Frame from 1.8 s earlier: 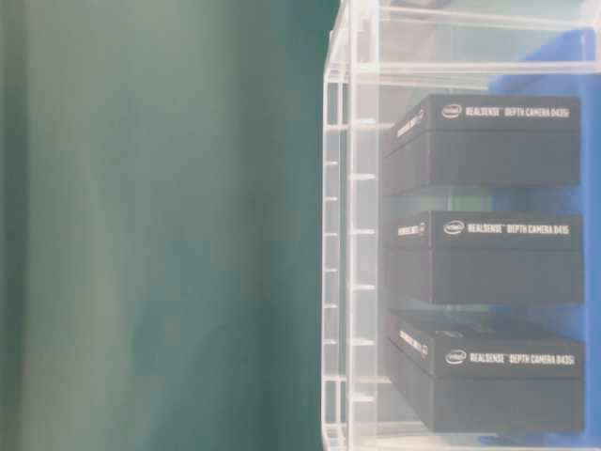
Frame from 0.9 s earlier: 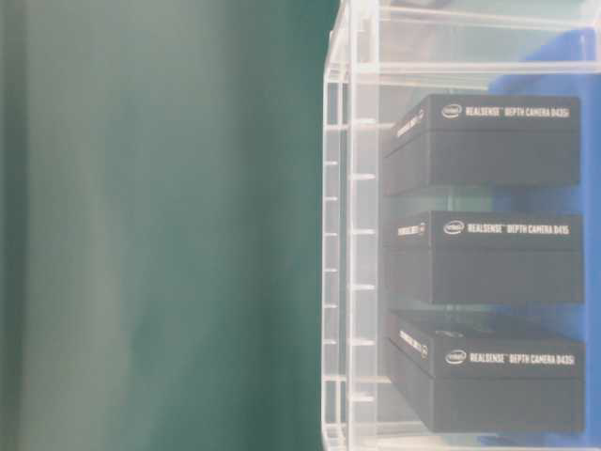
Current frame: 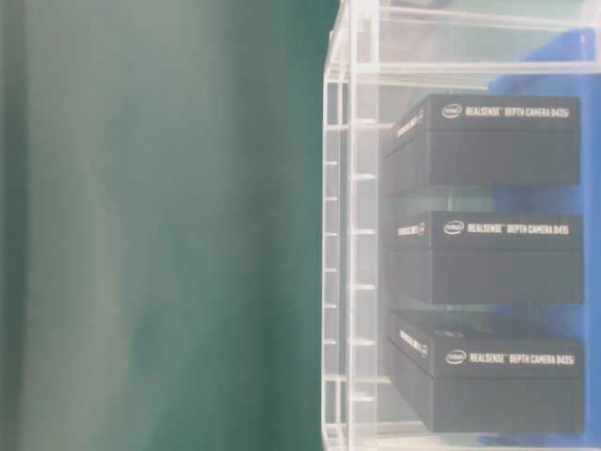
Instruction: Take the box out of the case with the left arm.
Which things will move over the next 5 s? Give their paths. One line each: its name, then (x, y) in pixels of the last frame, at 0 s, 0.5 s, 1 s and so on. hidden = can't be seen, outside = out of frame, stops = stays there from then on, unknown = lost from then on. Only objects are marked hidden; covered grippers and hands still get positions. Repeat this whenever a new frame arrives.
robot's left gripper: outside outside outside outside (199, 342) (237, 258) (245, 247) (252, 243) (256, 243) (296, 244) (342, 251)

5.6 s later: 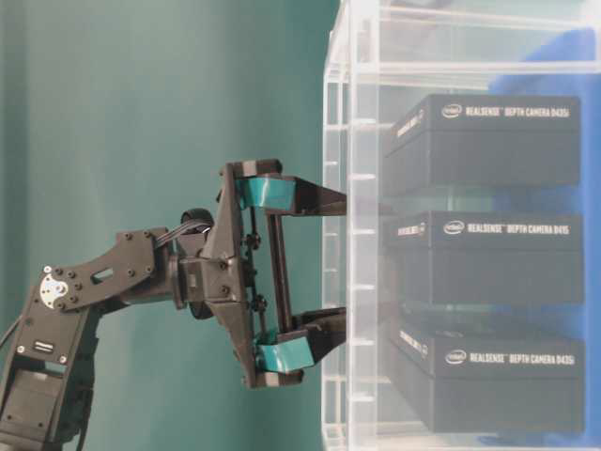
black RealSense D415 box: (486, 257) (486, 255) (486, 253) (473, 253) (406, 263) (298, 251) (220, 253) (210, 259) (211, 259) (203, 261) (163, 272)
robot's left gripper: (371, 258) (409, 254) (423, 247) (422, 250) (346, 260) (243, 246) (165, 257) (165, 258) (165, 258) (163, 257) (112, 262)

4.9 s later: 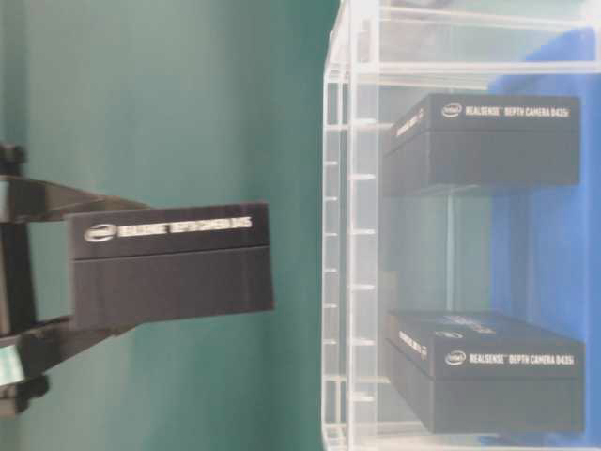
black RealSense D415 box: (170, 265) (132, 299) (166, 371) (508, 427) (586, 416) (599, 395) (599, 361) (599, 352) stops
robot's left gripper: (123, 261) (79, 284) (80, 326) (322, 382) (563, 377) (588, 356) (590, 349) (588, 331) (500, 326) (247, 318) outside

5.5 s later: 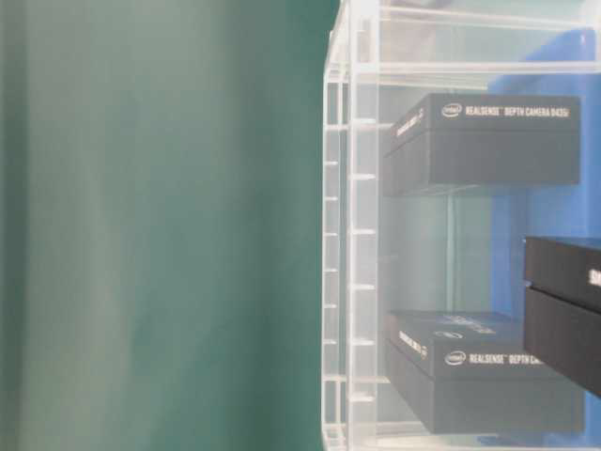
robot's left gripper: outside outside outside outside outside (225, 445) (234, 350) (249, 376) (249, 358) stops

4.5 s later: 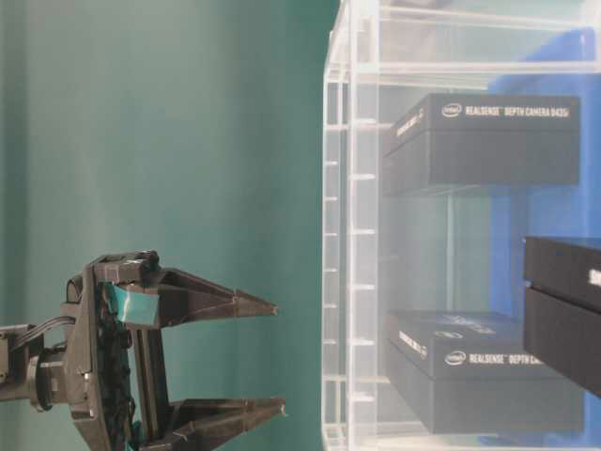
black RealSense D435i box: (486, 372) (486, 372) (486, 372) (486, 372) (486, 372) (486, 372) (486, 374) (485, 377) (448, 384) (265, 391) (188, 411)
robot's left gripper: (249, 358) (249, 358) (278, 371) (331, 372) (383, 358) (410, 362) (408, 361) (406, 361) (366, 375) (192, 381) (128, 399)

